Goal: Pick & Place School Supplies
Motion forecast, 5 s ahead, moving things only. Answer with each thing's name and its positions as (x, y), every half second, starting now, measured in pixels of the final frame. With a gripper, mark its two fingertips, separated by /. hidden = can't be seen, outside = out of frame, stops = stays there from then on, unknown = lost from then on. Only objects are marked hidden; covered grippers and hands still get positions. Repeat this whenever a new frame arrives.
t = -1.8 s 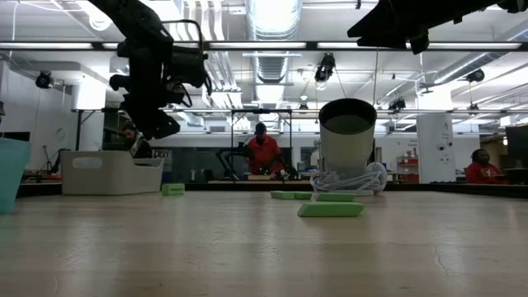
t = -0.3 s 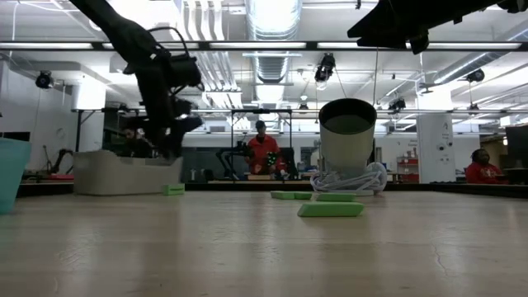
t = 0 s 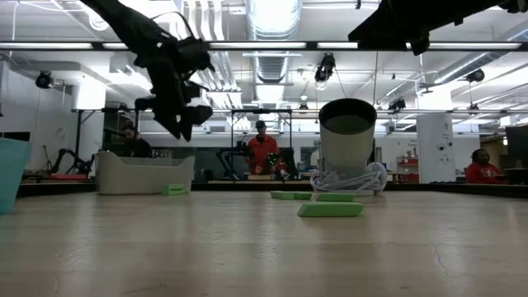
green eraser: (173, 190) (173, 190) (173, 190) (173, 190) (173, 190) (173, 190) (173, 190) (173, 190) (174, 187) (192, 165) (239, 107)
robot's left gripper: (178, 134)/(187, 136) (201, 94)/(208, 95) (192, 85)/(202, 84) (171, 137)/(183, 138) (169, 157)/(181, 158) (168, 169)/(178, 171) (164, 190)/(174, 193) (166, 187)/(175, 189) (168, 188)/(170, 189) (182, 168)/(185, 169) (235, 113)/(237, 113)

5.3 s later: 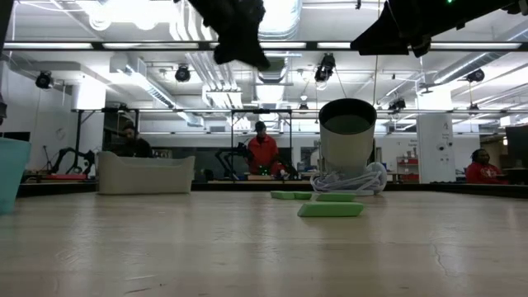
green eraser: (271, 64) (289, 26) (306, 3) (313, 4) (314, 4) (314, 3) (314, 2) (314, 2) (314, 2) (318, 6) hidden
robot's left gripper: (262, 71)/(263, 69) (283, 31)/(283, 28) (305, 3)/outside (311, 10)/(311, 7) (311, 9)/(311, 6) (311, 9)/(311, 6) (311, 8)/(311, 5) (311, 13)/(311, 6) (310, 17)/(312, 2) (308, 17)/outside (276, 50)/(280, 40)
robot's right gripper: (351, 48)/(358, 53) (344, 7)/(344, 17) outside outside outside outside outside outside outside outside outside

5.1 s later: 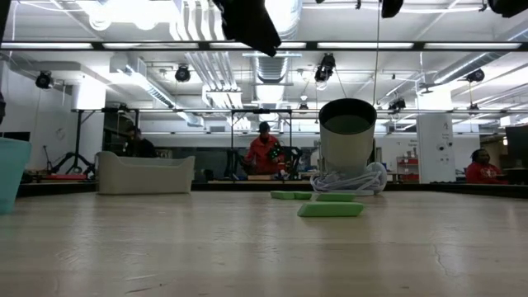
robot's right gripper: outside (397, 1)/(396, 5) outside outside outside outside outside outside outside (429, 59)/(429, 66) (386, 78)/(391, 80)

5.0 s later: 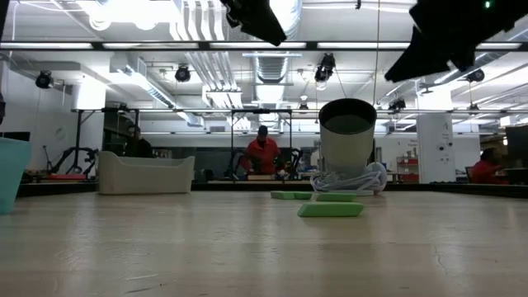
green eraser: (335, 197) (335, 197) (335, 197) (335, 197) (335, 197) (335, 197) (335, 197) (335, 197) (329, 169) (325, 150) (335, 60)
robot's left gripper: (275, 45)/(280, 41) (272, 17)/(277, 12) (239, 29)/(242, 25) (226, 38)/(229, 34) (226, 38)/(228, 35) (225, 39)/(228, 36) (225, 39)/(228, 36) (225, 43)/(227, 41) (221, 57)/(223, 57) stops
robot's right gripper: (386, 78)/(391, 80) (366, 83)/(369, 87) (353, 120)/(353, 120) (325, 158)/(328, 156) (329, 173)/(331, 173) (332, 192)/(334, 192) (335, 202)/(337, 201) (335, 202)/(336, 200) (327, 168)/(328, 167) (324, 156)/(325, 156) (330, 60)/(327, 66)

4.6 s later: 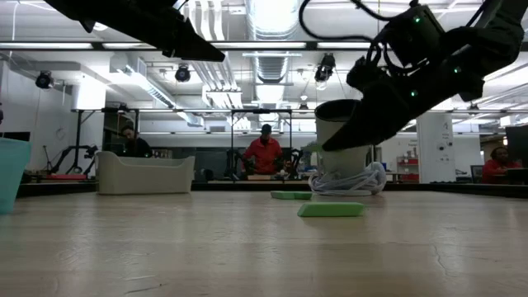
green eraser: (324, 147) (337, 39) (386, 41) hidden hidden hidden hidden hidden hidden hidden hidden
robot's right gripper: (323, 148)/(324, 149) (335, 37)/(333, 44) (399, 25)/(396, 38) outside outside outside outside outside outside outside outside

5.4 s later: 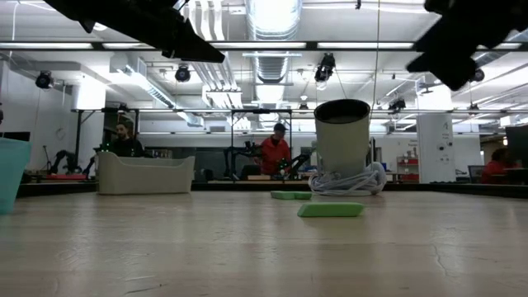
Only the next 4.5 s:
green eraser: (331, 210) (331, 210) (331, 210) (331, 210) (331, 210) (331, 210) (331, 210) (346, 173) (371, 113) (397, 52)
robot's right gripper: (416, 51)/(409, 69) (362, 12)/(355, 27) (351, 88)/(344, 94) (350, 171)/(340, 168) (339, 178)/(327, 174) (332, 204)/(322, 200) (333, 217)/(324, 212) (333, 221)/(328, 218) (330, 171)/(326, 171) (398, 52)/(390, 59)

